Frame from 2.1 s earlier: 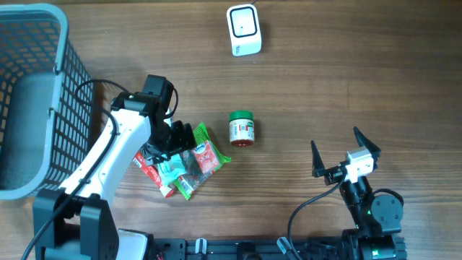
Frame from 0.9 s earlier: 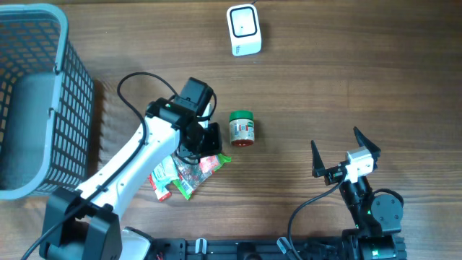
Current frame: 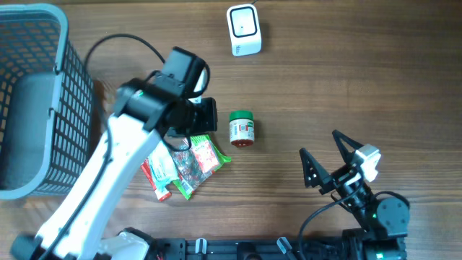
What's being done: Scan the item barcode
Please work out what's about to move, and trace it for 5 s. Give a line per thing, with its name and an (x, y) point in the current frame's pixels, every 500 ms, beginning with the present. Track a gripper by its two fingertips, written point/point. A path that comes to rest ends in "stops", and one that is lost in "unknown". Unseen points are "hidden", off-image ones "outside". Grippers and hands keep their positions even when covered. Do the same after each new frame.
small jar with green lid: (242, 128) (242, 128) (242, 128) (242, 128) (242, 128) (243, 128) (244, 129) (243, 129) (246, 128) (256, 125) (270, 110)
left gripper: (176, 131)/(211, 130) (164, 125)/(197, 119) (153, 116)/(185, 100) stops
right gripper: (301, 149)/(334, 131) (283, 132)/(305, 118) (245, 128)/(252, 110) (243, 101)/(287, 103) (224, 110)/(264, 108) (225, 117)/(263, 114) (227, 123)/(263, 121) (225, 121)/(264, 122) (231, 119)/(267, 124) (242, 117)/(275, 119) (259, 108)/(287, 109)

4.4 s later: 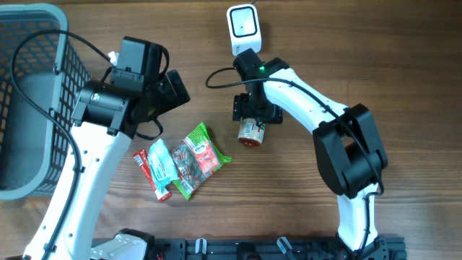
small jar with green lid: (253, 128) (267, 113) (282, 97) (279, 114) (279, 124) (281, 126) (279, 124) stops
right gripper: (238, 119)/(273, 121) (255, 110)/(284, 111) (272, 101)/(296, 101) (269, 116)/(296, 114) (270, 119)/(307, 117) (268, 116)/(305, 118) (263, 114)/(302, 114) (259, 112)/(299, 111) (255, 108)/(297, 106) stops

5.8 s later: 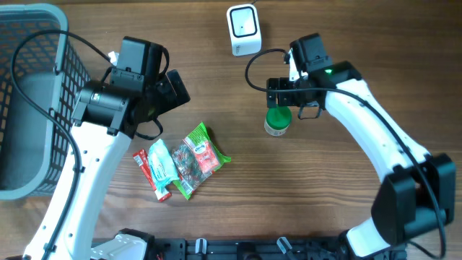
small jar with green lid: (277, 121) (277, 121) (277, 121) (278, 121) (278, 121) (278, 121) hidden hidden (231, 10) hidden hidden
right gripper: (271, 104)/(312, 104) (267, 113)/(306, 117) (260, 123)/(299, 126) (263, 125)/(296, 125) (262, 127)/(295, 124) (263, 128)/(293, 123) (252, 79)/(284, 74) (236, 37)/(265, 33) (227, 14)/(249, 12) (250, 26)/(276, 27) (292, 74)/(325, 82)

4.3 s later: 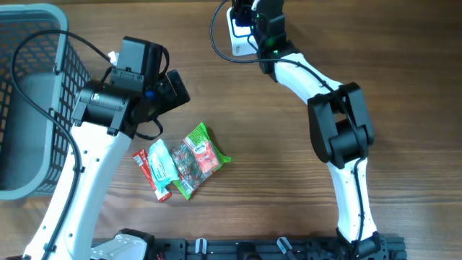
small red tissue pack: (206, 156) (206, 156) (206, 156) (206, 156) (206, 156) (206, 156) (205, 157) (204, 160) (222, 138) (256, 140) (280, 129)
right gripper: (234, 7)/(256, 6) (275, 55)/(305, 60) (316, 102)/(355, 114) (321, 104)/(357, 113) (234, 139)/(248, 143) (211, 151)/(220, 160) (209, 152)/(217, 161) (206, 155)/(212, 164) (227, 134)/(230, 139) (262, 137)/(264, 142) (287, 128)/(288, 132)

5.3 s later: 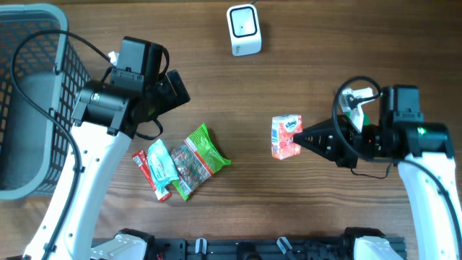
small red tissue pack: (287, 136) (297, 123) (287, 61) (282, 24) hidden hidden (320, 118) (319, 116) (329, 113) hidden (332, 110)
right gripper: (294, 136)/(295, 140) (302, 124)/(304, 128) (288, 60)/(289, 67) (258, 20)/(262, 25) (239, 18)/(245, 20) (258, 42)/(266, 44) (304, 103)/(319, 105) (303, 112)/(329, 112) (306, 119)/(329, 122) (249, 124)/(264, 130) (210, 150)/(219, 155)

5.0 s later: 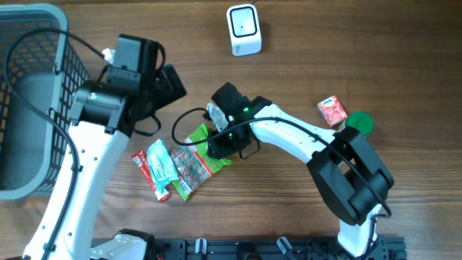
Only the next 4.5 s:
green and clear snack bag: (197, 162) (248, 137) (254, 137) (256, 137) (257, 138) (258, 135) (265, 124) (281, 93) (262, 39) (246, 5)
left gripper: (149, 111)/(181, 95) (143, 116)/(173, 96) (185, 133)/(211, 123) (216, 144)/(230, 136) (225, 142)/(236, 136) (184, 128)/(206, 117) (146, 115)/(176, 102) (134, 110)/(165, 97) stops
right gripper: (210, 150)/(219, 155) (263, 127)/(271, 131) (268, 125)/(275, 130) (264, 122)/(269, 128) (251, 130)/(257, 134) (250, 129)/(256, 134) (259, 121)/(264, 127) (274, 93)/(281, 100) (251, 39)/(259, 43) (232, 5)/(241, 6)

